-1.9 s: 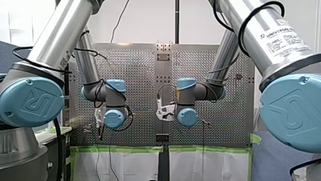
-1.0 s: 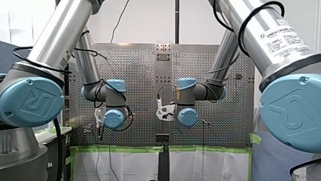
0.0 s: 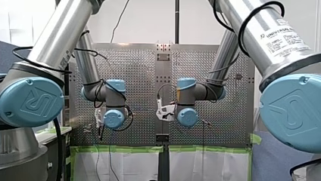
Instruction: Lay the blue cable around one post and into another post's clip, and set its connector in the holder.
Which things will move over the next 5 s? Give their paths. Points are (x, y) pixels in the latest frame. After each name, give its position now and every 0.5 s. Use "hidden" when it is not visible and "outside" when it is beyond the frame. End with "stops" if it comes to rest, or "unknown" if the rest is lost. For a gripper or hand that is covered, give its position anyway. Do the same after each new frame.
blue cable: (110, 146) (110, 146) (110, 146) (110, 146) (110, 146) (110, 146) (109, 147) (109, 147) (108, 146) (109, 141) (109, 133)
robot's left gripper: (126, 110) (126, 110) (126, 110) (126, 110) (126, 110) (126, 110) (126, 111) (126, 113) (124, 110) (123, 104) (120, 96)
robot's right gripper: (174, 107) (174, 107) (174, 107) (174, 107) (174, 107) (169, 110) (168, 111) (168, 111) (169, 111) (173, 102) (171, 82)

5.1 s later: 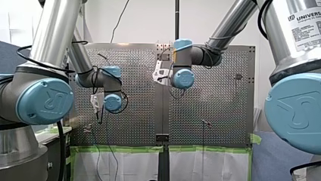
blue cable: (108, 131) (105, 125) (101, 117) (101, 108) (98, 99) (93, 96) (89, 96) (88, 95) (88, 98) (89, 100) (90, 102)
robot's left gripper: (119, 94) (108, 87) (105, 75) (101, 59) (96, 44) (93, 43) (88, 41) (90, 41) (87, 48) (88, 53) (90, 59)
robot's right gripper: (170, 80) (167, 72) (162, 64) (159, 55) (155, 45) (150, 46) (146, 43) (146, 43) (147, 37) (146, 44) (147, 53)

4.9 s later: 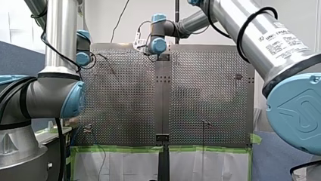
blue cable: (89, 102) (92, 103) (95, 104) (97, 105) (98, 103) (98, 101) (100, 99) (104, 98) (110, 97) (115, 96) (121, 96)
robot's left gripper: (89, 58) (92, 62) (94, 63) (92, 65) (93, 66) (95, 66) (94, 66) (94, 67) (95, 67) stops
robot's right gripper: (146, 51) (149, 57) (153, 66) (158, 74) (163, 82) (171, 89) (179, 95) (197, 101) (210, 107) (225, 117) (237, 133)

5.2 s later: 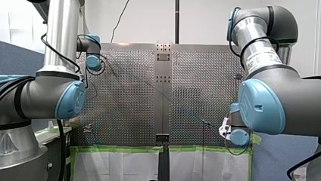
blue cable: (124, 95) (128, 95) (129, 95) (129, 98) (128, 99) (127, 100) stops
robot's left gripper: (97, 67) (98, 67) (98, 67) (98, 67) (98, 67) (95, 70) (96, 80) (96, 82) (101, 85) (97, 86) (92, 81)
robot's right gripper: (242, 136) (251, 137) (251, 133) (240, 136) (240, 138) (238, 139) (237, 139) (236, 139) stops

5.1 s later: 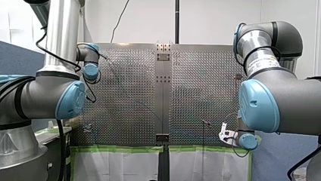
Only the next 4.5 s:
blue cable: (125, 101) (124, 101) (123, 101) (126, 100) (129, 99) (132, 99) (131, 100) (130, 101) (132, 122) (135, 147)
robot's left gripper: (91, 80) (86, 84) (84, 89) (89, 90) (91, 95) (91, 94) (94, 97) (96, 87) (91, 81) (87, 85)
robot's right gripper: (234, 139) (234, 139) (233, 138) (239, 139) (252, 144) (253, 148) (249, 146) (246, 145) stops

